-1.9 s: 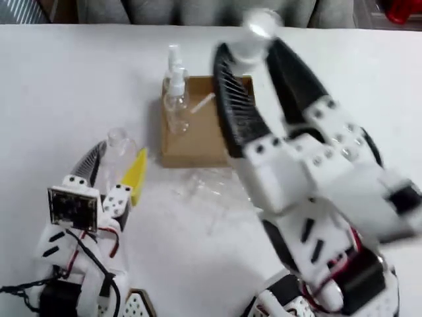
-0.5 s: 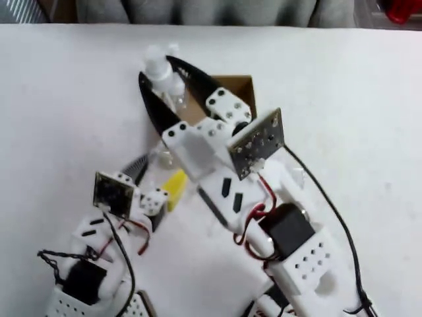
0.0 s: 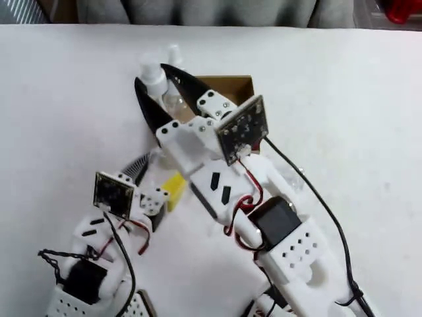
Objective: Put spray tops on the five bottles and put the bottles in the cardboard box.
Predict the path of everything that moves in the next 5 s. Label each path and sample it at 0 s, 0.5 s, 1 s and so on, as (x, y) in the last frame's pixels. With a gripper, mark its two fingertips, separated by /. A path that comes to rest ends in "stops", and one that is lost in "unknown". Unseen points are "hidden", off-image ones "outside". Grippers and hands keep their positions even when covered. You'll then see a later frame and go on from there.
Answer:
white spray top: (154, 79) (153, 73) (152, 68) (152, 63) (150, 80) (154, 98) (169, 113) (158, 129) (157, 129) (155, 129) (151, 129)
clear plastic bottle: (158, 173) (157, 171) (156, 170) (156, 168) (155, 169) (154, 169) (150, 168) (151, 166) stops
left gripper: (150, 153)/(183, 171) (148, 150)/(182, 169) (146, 148)/(181, 166) (144, 146)/(180, 164) (144, 147)/(177, 166) (144, 147)/(172, 169) (140, 147)/(166, 170) (141, 144)/(172, 163) (142, 144)/(179, 153) stops
right gripper: (136, 77)/(161, 64) (135, 72)/(160, 58) (134, 66)/(160, 53) (133, 61)/(159, 47) (133, 77)/(157, 65) (140, 102)/(163, 92) (152, 120)/(185, 104) (158, 122)/(196, 100) (176, 96)/(184, 94) (175, 110)/(182, 109) (181, 121)/(188, 119)

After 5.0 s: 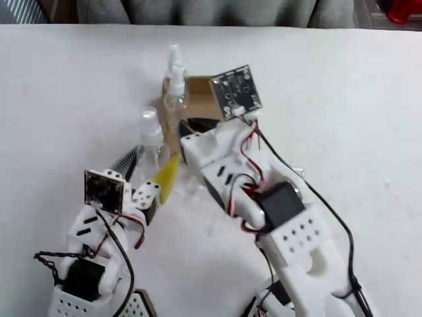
white spray top: (151, 129) (131, 120) (130, 94) (130, 96) (138, 104) (143, 113) (139, 122) (140, 117) (136, 108) (144, 94) (151, 84)
clear plastic bottle: (152, 165) (145, 152) (146, 135) (154, 134) (160, 138) (165, 141) (166, 141) (165, 135) (161, 123) (165, 113) (169, 107)
left gripper: (142, 145)/(178, 153) (127, 137)/(164, 139) (128, 116)/(165, 118) (134, 117)/(170, 117) (137, 121)/(177, 124) (138, 125)/(182, 129) (132, 129)/(180, 130) (133, 124)/(180, 125) (130, 116)/(176, 114) (138, 102)/(179, 102) (147, 92)/(184, 93)
right gripper: (181, 121)/(188, 119) (187, 163)/(194, 160) (155, 189)/(161, 184) (148, 190)/(157, 181) (153, 188)/(163, 178) (157, 186)/(167, 174) (159, 183)/(169, 171) (198, 183)/(206, 176) (246, 183)/(253, 181) (257, 192)/(264, 188) (266, 199)/(273, 194)

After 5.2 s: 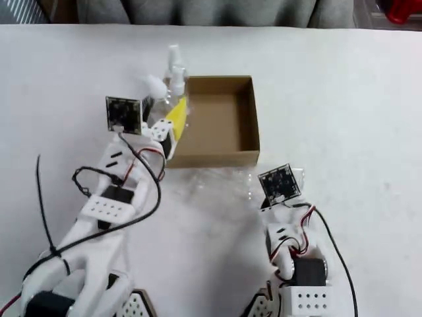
white spray top: (155, 87) (158, 93) (161, 98) (163, 103) (165, 107) (169, 112) (173, 116) stops
clear plastic bottle: (169, 111) (171, 118) (172, 124) (173, 127) (174, 130) (175, 133) stops
left gripper: (151, 95)/(186, 96) (156, 103)/(188, 105) (158, 109)/(190, 111) (158, 114)/(191, 116) (159, 118)/(191, 121) (161, 121)/(197, 126) (162, 123)/(202, 131) (159, 123)/(201, 132) (154, 136)/(197, 146) (130, 152)/(175, 158) (110, 168)/(153, 170)
right gripper: (266, 199)/(273, 194) (266, 199)/(273, 194) (266, 199)/(273, 194) (266, 199)/(273, 194) (266, 199)/(273, 194) (266, 199)/(273, 194) (266, 199)/(274, 194) (266, 199)/(274, 194) (266, 199)/(274, 194) (266, 199)/(274, 194) (265, 198)/(277, 186)

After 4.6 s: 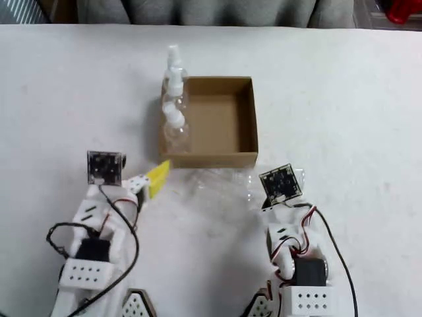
clear plastic bottle: (225, 187) (224, 190) (222, 193) (224, 195) (224, 195) (225, 199) (233, 208) (245, 222) (246, 222) (245, 222) (256, 233)
left gripper: (125, 155)/(169, 160) (107, 172)/(149, 172) (89, 188)/(129, 184) (100, 193)/(111, 191) stops
right gripper: (266, 199)/(274, 194) (264, 198)/(278, 184) (262, 197)/(282, 174) (223, 167)/(245, 153) (212, 178)/(233, 160) (208, 192)/(231, 172) (222, 200)/(246, 180) (249, 205)/(274, 185) (254, 201)/(282, 196) (255, 201)/(287, 199) (249, 215)/(279, 212)

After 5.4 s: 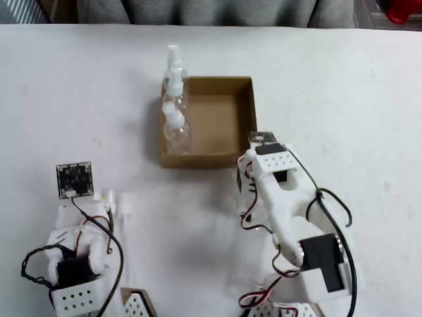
clear plastic bottle: (250, 251) (251, 239) (247, 230) (242, 221) (239, 216) (238, 217) (235, 217) (249, 215) (261, 236) (240, 234) (230, 234)
right gripper: (248, 218)/(277, 215) (254, 210)/(284, 205) (258, 201)/(288, 199) (262, 193)/(293, 194) (253, 193)/(283, 194) (244, 204)/(273, 204) (236, 213)/(264, 210) (242, 219)/(271, 217) (249, 233)/(276, 229) (226, 236)/(250, 225) (214, 239)/(237, 224)

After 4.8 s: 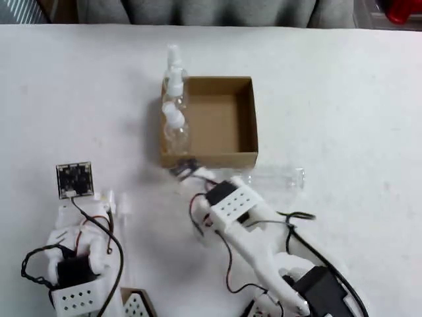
clear plastic bottle: (228, 232) (233, 237) (239, 241) (260, 231) (284, 218) (339, 216) (373, 222) stops
right gripper: (212, 238)/(235, 223) (217, 242)/(240, 226) (221, 246)/(245, 230) (243, 231)/(268, 221) (269, 211)/(297, 209) (325, 207)/(351, 215) (358, 217)/(381, 226) (358, 219)/(383, 227) (350, 215)/(376, 218) (315, 213)/(324, 189) (298, 205)/(304, 179)

